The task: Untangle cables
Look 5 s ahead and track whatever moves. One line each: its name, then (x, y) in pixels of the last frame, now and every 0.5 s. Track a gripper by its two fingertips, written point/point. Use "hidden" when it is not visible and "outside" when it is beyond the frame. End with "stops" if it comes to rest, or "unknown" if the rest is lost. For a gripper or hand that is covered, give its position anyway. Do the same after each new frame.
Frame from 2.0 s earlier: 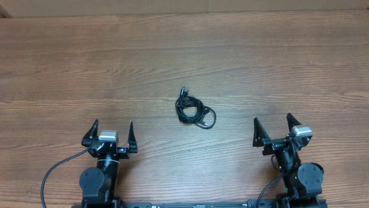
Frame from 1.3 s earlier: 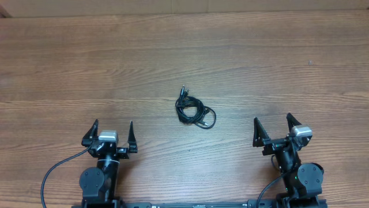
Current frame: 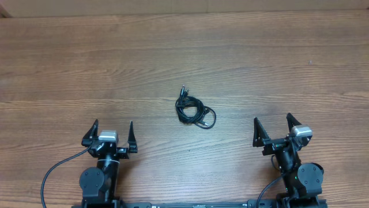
robot's left gripper: (98, 122)/(129, 123) (98, 122)/(129, 123) (99, 123)/(129, 122) (93, 120)/(125, 119) (98, 109)/(129, 108) (103, 120)/(133, 117) (117, 111)/(142, 111) (133, 101)/(159, 104) (148, 107)/(176, 116) (151, 106)/(178, 115) (155, 107)/(181, 116)

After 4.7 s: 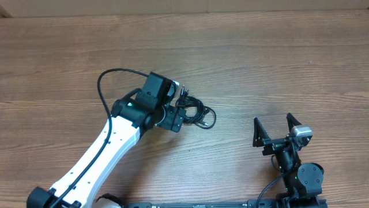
robot's left gripper: (152, 107)/(179, 116) (155, 107)/(181, 116) (160, 96)/(186, 105) (166, 100)/(186, 106) (171, 107)/(189, 113) (183, 104)/(200, 118) (186, 101)/(200, 116) (193, 103)/(207, 121) (192, 104)/(203, 117) (188, 109)/(199, 121) (190, 116)/(201, 128)

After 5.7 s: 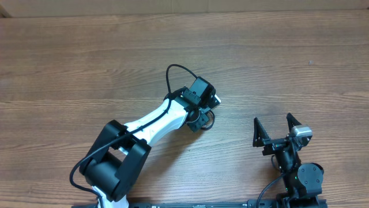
long coiled black cable: (191, 109) (197, 100) (196, 91) (187, 85) (186, 87) (197, 96) (206, 113) (208, 118) stops
short black cable: (197, 114) (202, 103) (202, 93) (193, 87) (192, 89) (203, 98) (212, 116) (213, 121) stops
robot's left gripper: (194, 112)/(202, 121) (199, 111)/(199, 112) (198, 88)/(198, 89) (189, 85)/(189, 85) (190, 87)/(190, 87) (200, 96)/(200, 96) (195, 102)/(205, 106) (177, 95)/(193, 99) (186, 114)/(194, 116) (193, 112)/(202, 117) (198, 113)/(204, 118)
robot's right gripper: (257, 119)/(286, 115) (257, 119)/(286, 115) (257, 119)/(286, 115) (257, 119)/(286, 115) (249, 123)/(275, 115) (241, 128)/(262, 125) (238, 110)/(260, 110) (238, 112)/(256, 113) (237, 115)/(254, 117) stops

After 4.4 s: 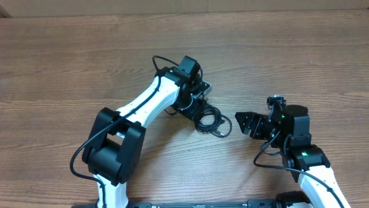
long coiled black cable: (208, 118) (208, 118) (208, 118) (208, 118) (208, 122) (208, 129) (208, 136) (205, 125) (208, 122) (211, 122) (213, 124)
short black cable: (213, 121) (213, 121) (213, 121) (214, 121) (213, 124) (212, 132) (212, 139) (208, 128) (211, 124) (213, 124) (215, 126)
robot's left gripper: (192, 112)/(202, 118) (197, 113)/(203, 118) (197, 114)/(204, 119) (196, 112)/(201, 116) (197, 114)/(198, 114) (189, 104)/(189, 104) (201, 112)/(201, 112) (200, 105)/(200, 105) (202, 102)/(203, 102) (204, 105)/(204, 105) (213, 101)/(213, 101)
robot's right gripper: (238, 115)/(254, 117) (238, 115)/(254, 117) (238, 115)/(254, 117) (238, 115)/(254, 117) (238, 116)/(254, 118) (241, 114)/(257, 117) (233, 117)/(250, 115) (225, 120)/(240, 117) (220, 124)/(236, 123) (224, 122)/(237, 121) (225, 123)/(236, 122)

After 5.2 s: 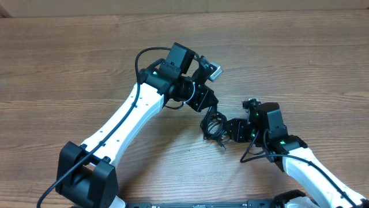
long coiled black cable: (214, 125) (214, 126) (214, 126) (214, 124) (214, 122) (215, 122) (216, 122) (220, 122) (223, 121) (223, 120) (219, 113)
short black cable: (216, 127) (216, 128) (216, 127) (216, 125) (216, 123) (216, 123) (217, 123) (200, 112) (186, 109) (184, 122) (176, 125)
robot's left gripper: (216, 100)/(216, 101) (218, 102)/(218, 102) (214, 95)/(215, 95) (220, 93)/(220, 93) (219, 93)/(219, 93) (219, 93)/(219, 93) (215, 99)/(215, 99) (185, 101)/(185, 101) (129, 81)/(142, 77) (166, 87)/(183, 89) (192, 105)/(206, 108)
robot's right gripper: (225, 125)/(235, 125) (224, 127)/(233, 126) (224, 129)/(230, 129) (223, 129)/(230, 128) (219, 129)/(228, 128) (221, 129)/(227, 129) (228, 126)/(228, 126) (236, 128)/(236, 128) (238, 127)/(238, 127) (238, 127)/(238, 127) (225, 106)/(225, 106)

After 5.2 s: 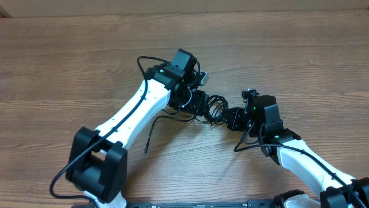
long coiled black cable: (216, 109) (216, 111) (217, 112) (220, 113) stops
short black cable: (171, 124) (172, 125) (172, 125) (177, 124) (178, 124) (178, 124) (180, 123) stops
robot's left gripper: (194, 108)/(208, 110) (192, 111)/(204, 113) (193, 110)/(201, 111) (197, 105)/(207, 107) (205, 107)/(216, 108) (200, 113)/(213, 110) (206, 118)/(215, 115) (208, 121)/(214, 119) (210, 121)/(212, 121) (209, 120)/(213, 119) (208, 117)/(211, 116)
robot's right gripper: (225, 112)/(225, 112) (226, 113)/(226, 113) (226, 120)/(228, 120) (229, 110)/(239, 111) (231, 113)/(238, 114) (229, 116)/(234, 117) (231, 117)/(231, 117) stops

